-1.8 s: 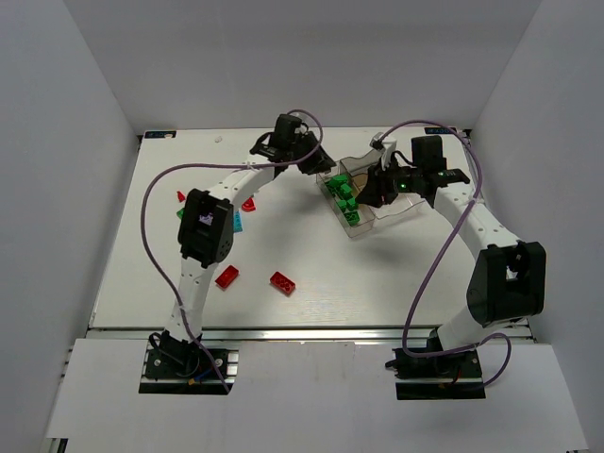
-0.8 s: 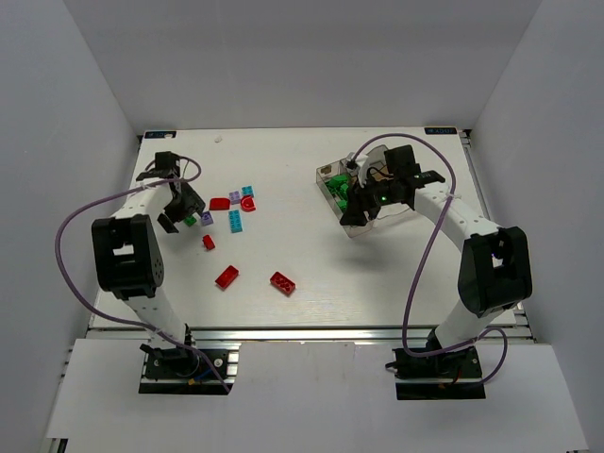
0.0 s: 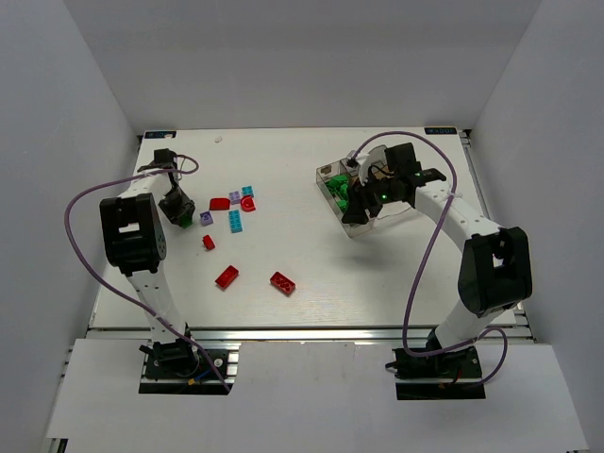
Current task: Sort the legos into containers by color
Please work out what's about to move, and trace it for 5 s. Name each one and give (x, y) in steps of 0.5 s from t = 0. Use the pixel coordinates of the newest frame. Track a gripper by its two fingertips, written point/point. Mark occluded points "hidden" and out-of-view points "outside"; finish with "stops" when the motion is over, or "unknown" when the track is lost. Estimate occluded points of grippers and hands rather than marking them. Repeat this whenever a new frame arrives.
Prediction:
green lego brick: (185, 218) (205, 176) (290, 171) (336, 179) (343, 185) stops
long red lego brick with studs: (282, 283) (282, 283) (282, 283) (282, 283) (282, 283) (282, 283) (283, 283) (289, 284) (298, 277) (351, 209) hidden
robot's left gripper: (180, 224)/(188, 219) (194, 193)/(201, 186) (298, 177)/(304, 173) (338, 188)/(345, 183) (339, 180)/(350, 173) (244, 178)/(261, 169) (201, 258)/(221, 244) (194, 271)/(214, 257) (195, 280)/(216, 266) (213, 272)/(237, 263) (220, 267)/(244, 260)
robot's right gripper: (342, 220)/(350, 210) (354, 201)/(354, 201) (371, 189)/(371, 189) (372, 193)/(373, 193) (358, 213)/(366, 200) (313, 265)/(313, 256) (280, 285)/(289, 265) (273, 295)/(284, 275) (294, 285)/(299, 275) (352, 216)/(356, 207) (395, 196)/(396, 186)

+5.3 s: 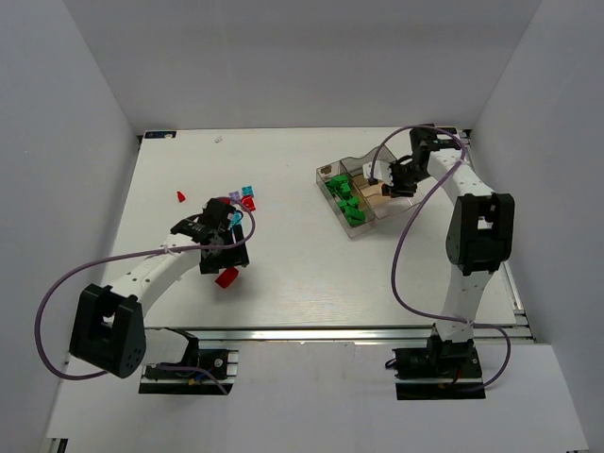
long smooth red lego brick: (226, 277) (226, 277) (226, 277) (227, 278) (249, 260) (340, 187) (375, 191) (390, 198) (384, 213) (384, 213) hidden
robot's left gripper: (219, 270)/(244, 264) (222, 271)/(247, 268) (225, 267)/(249, 268) (221, 278)/(241, 280) (241, 261)/(251, 261) (339, 179)/(347, 181) (375, 185)/(382, 187) (387, 192)/(396, 194) (386, 180)/(392, 181) (247, 159)/(267, 153) (211, 234)/(230, 222)
robot's right gripper: (392, 196)/(390, 186) (390, 203)/(387, 186) (370, 196)/(375, 168) (364, 215)/(370, 191) (368, 206)/(373, 198) (384, 185)/(384, 185) (393, 183)/(393, 183) (392, 188)/(392, 188) (385, 194)/(386, 193) (339, 207)/(345, 187) (271, 219)/(284, 205)

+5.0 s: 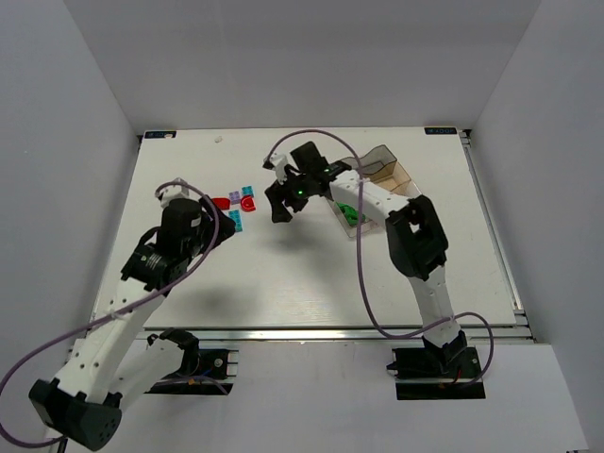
red arch lego piece: (247, 204) (247, 204) (247, 204) hidden (269, 190) (348, 158) hidden (383, 211) stops
small red lego brick: hidden hidden hidden hidden hidden hidden (209, 243) (209, 243) (209, 243) (223, 232) (258, 195)
robot's left gripper: (212, 233)/(232, 221) (200, 251)/(220, 236) (199, 254)/(220, 239) (197, 256)/(217, 241) (204, 258)/(226, 242) (202, 255)/(225, 242) (197, 246)/(220, 233) (196, 245)/(218, 232) (197, 242)/(218, 230) (209, 240)/(216, 237) (263, 186)/(268, 184)
robot's right gripper: (273, 220)/(285, 206) (246, 216)/(264, 202) (242, 212)/(259, 199) (245, 205)/(254, 199) (267, 195)/(276, 189) (355, 169)/(366, 165) (384, 205)/(394, 200) (380, 213)/(397, 204) (378, 192)/(391, 181) (373, 186)/(385, 174) (382, 171)/(382, 171)

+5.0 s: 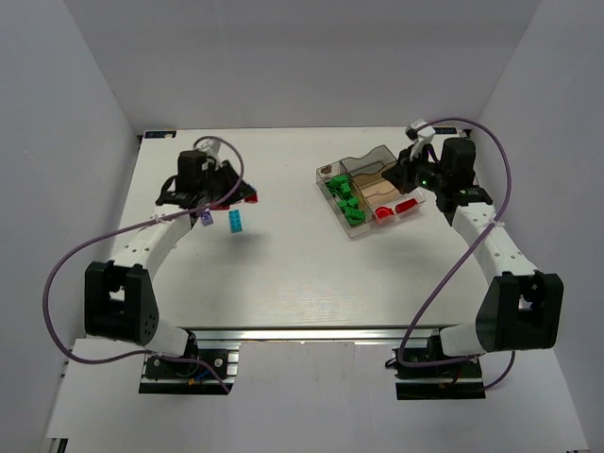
small red lego brick: (250, 197) (341, 178) (373, 187) (380, 204) stops
rounded red lego brick: (219, 204) hidden (219, 204) (219, 204) (219, 204) (219, 204) (219, 204) (219, 204) (219, 203) (222, 200) (283, 164)
robot's left gripper: (249, 194)/(254, 192) (350, 165)/(355, 164) (375, 183)/(379, 181) (378, 194)/(386, 191) (375, 180)/(375, 180) (238, 157)/(255, 148) (228, 194)/(240, 177) (215, 204)/(223, 185) (214, 214)/(220, 197) (218, 205)/(222, 196) (283, 161)/(289, 155)
robot's right gripper: (383, 173)/(383, 173) (383, 168)/(383, 168) (388, 172)/(388, 172) (388, 173)/(388, 173) (376, 185)/(377, 183) (342, 192)/(345, 186) (335, 203)/(340, 195) (337, 204)/(344, 196) (340, 205)/(346, 198) (341, 205)/(348, 197) (367, 176)/(367, 176)

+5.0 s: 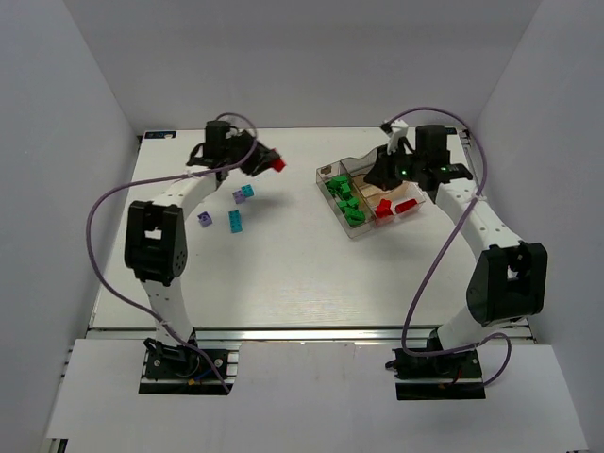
rounded red lego brick: (276, 162) (354, 178) (386, 189) (386, 196) (393, 199) stops
robot's left gripper: (274, 164)/(279, 157) (377, 180)/(382, 178) (385, 186)/(391, 184) (381, 194)/(390, 191) (379, 187)/(387, 185) (258, 150)/(270, 142) (172, 206)/(191, 190) (169, 210)/(186, 199) (177, 203)/(183, 199) (180, 204)/(186, 200) (168, 206)/(182, 198)
robot's right gripper: (365, 179)/(365, 179) (386, 167)/(386, 167) (391, 173)/(391, 173) (390, 175)/(390, 175) (389, 175)/(389, 175) (361, 199)/(367, 191) (342, 213)/(350, 203) (346, 216)/(354, 207) stops

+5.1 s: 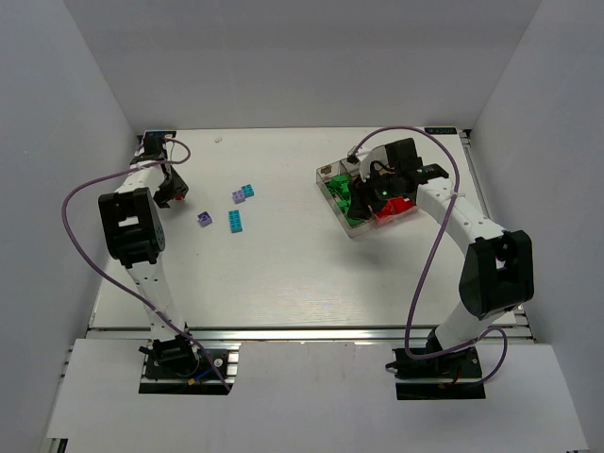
tiny red lego wedge: (178, 196) (177, 194) (182, 193) (211, 188) (324, 178) (377, 188) (382, 198) (384, 203) hidden (384, 203) (384, 203)
robot's left gripper: (168, 206)/(181, 197) (168, 201)/(180, 193) (173, 196)/(177, 194) (200, 179)/(204, 176) (331, 171)/(333, 170) (377, 191)/(380, 190) (378, 201)/(386, 198) (378, 192)/(379, 191) (239, 174)/(258, 163) (193, 255)/(211, 238) (178, 277)/(198, 257)
robot's right gripper: (348, 215)/(357, 205) (349, 216)/(358, 206) (349, 217)/(358, 207) (351, 211)/(357, 206) (386, 174)/(386, 174) (405, 163)/(405, 163) (401, 169)/(401, 169) (381, 182)/(384, 180) (323, 200)/(324, 200) (249, 227)/(266, 213) (223, 229)/(243, 217)

